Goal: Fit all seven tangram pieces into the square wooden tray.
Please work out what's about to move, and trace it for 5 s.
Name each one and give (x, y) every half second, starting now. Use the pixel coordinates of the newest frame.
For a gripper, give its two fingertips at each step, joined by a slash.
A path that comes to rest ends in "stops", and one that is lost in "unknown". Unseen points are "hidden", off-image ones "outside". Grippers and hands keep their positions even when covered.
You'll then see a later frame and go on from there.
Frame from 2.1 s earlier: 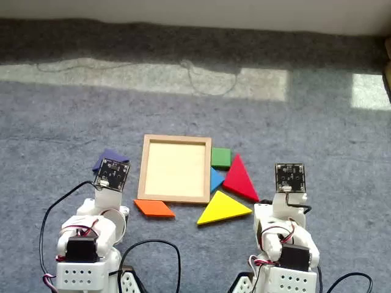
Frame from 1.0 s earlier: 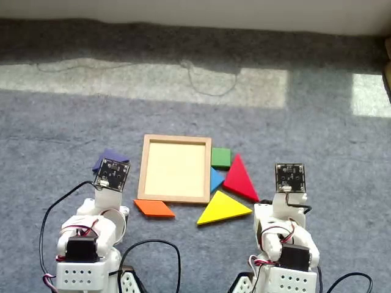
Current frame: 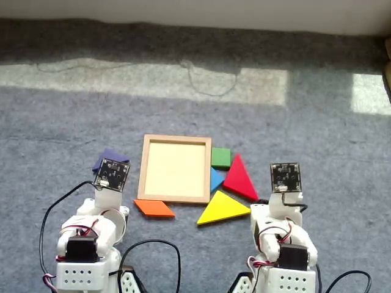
red large triangle: (239, 179) (239, 179) (239, 179) (239, 179) (239, 179) hidden hidden hidden (243, 172) (228, 172) (210, 172)
right gripper: (261, 200)/(267, 200) (266, 189)/(272, 189) (272, 179)/(278, 179) (258, 180)/(264, 179) (239, 187)/(249, 183) (224, 182)/(249, 173) (224, 184)/(252, 173) (225, 183)/(252, 172) (228, 178)/(253, 170) (214, 176)/(239, 169) (196, 174)/(222, 170)

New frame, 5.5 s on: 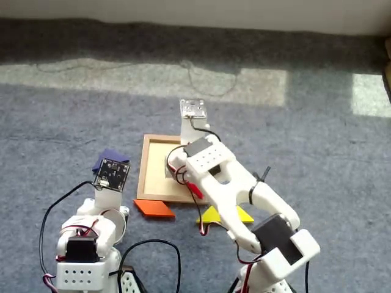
right gripper: (178, 172)/(205, 170) (177, 173)/(204, 171) (176, 170)/(203, 165) (176, 169)/(207, 162) (177, 172)/(215, 163) (179, 182)/(217, 165) (185, 175)/(222, 161) (180, 182)/(217, 165) (187, 174)/(223, 161) (194, 166)/(229, 156) (201, 161)/(235, 152)

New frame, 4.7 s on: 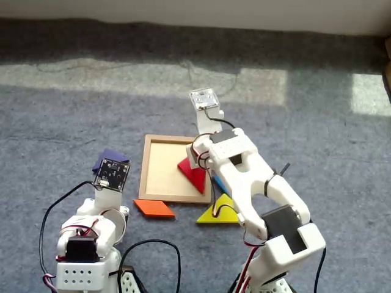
red large triangle: (195, 167) (196, 170) (196, 170) (196, 170) (196, 170) (193, 165) (191, 160) (188, 156) (187, 152) (186, 149) (186, 148)
yellow large triangle: (224, 212) (224, 212) (224, 212) (224, 212) (224, 211) (215, 208) (205, 204) (195, 200) stops
square wooden tray: (177, 168) (177, 168) (177, 168) (177, 168) (177, 168) (174, 165) (172, 162) (170, 159) (169, 158) stops
right gripper: (197, 162)/(231, 154) (205, 161)/(238, 151) (216, 202)/(246, 182) (219, 225)/(243, 202) (218, 224)/(241, 202) (218, 222)/(238, 203) (219, 221)/(236, 204) (219, 219)/(233, 205) (217, 218)/(232, 203) (216, 216)/(231, 202) (211, 214)/(229, 196)

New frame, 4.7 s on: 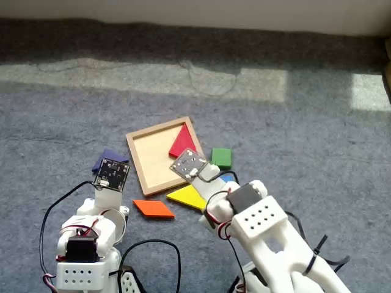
yellow large triangle: (194, 198) (194, 198) (194, 198) (194, 198) (194, 197) (193, 196) hidden hidden (188, 193) (188, 155) (191, 136)
blue small triangle: (224, 181) hidden hidden hidden (224, 172) (224, 172) (224, 172) (224, 172) (224, 172) hidden hidden
right gripper: (215, 215)/(231, 201) (208, 212)/(229, 192) (192, 208)/(215, 184) (189, 211)/(212, 187) (189, 211)/(211, 189) (188, 209)/(206, 190) (185, 211)/(202, 193) (184, 207)/(200, 190) (183, 203)/(199, 186) (183, 162)/(199, 147) (173, 164)/(202, 131)

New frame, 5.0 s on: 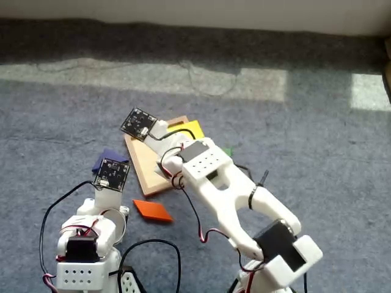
yellow large triangle: (191, 136) (195, 134) (197, 133) (196, 133) (192, 138) (184, 150) (175, 162) (174, 164) (173, 165) (173, 166) (172, 170)
right gripper: (173, 164)/(202, 131) (195, 141)/(219, 125) (208, 129)/(228, 124) (210, 131)/(224, 127) (208, 135)/(217, 132) (200, 141)/(207, 140) (192, 150)/(199, 148) (188, 150)/(195, 147) (181, 154)/(188, 151) (179, 159)/(186, 156) (183, 164)/(190, 160)

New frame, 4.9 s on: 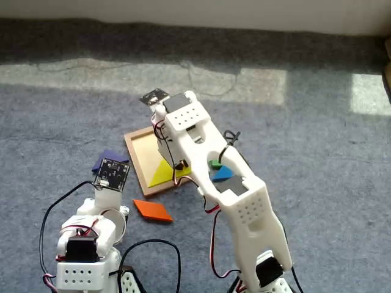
green square: (222, 157) (222, 157) (222, 157) (222, 157) (222, 157) hidden (222, 157) (222, 157) (221, 157) (197, 139) hidden
right gripper: (179, 167)/(186, 164) (200, 149)/(207, 146) (203, 140)/(211, 139) (205, 137)/(213, 136) (211, 136)/(227, 133) (212, 159)/(236, 155) (210, 159)/(236, 154) (209, 161)/(235, 156) (211, 160)/(231, 155) (189, 144)/(206, 134) (167, 149)/(180, 135)

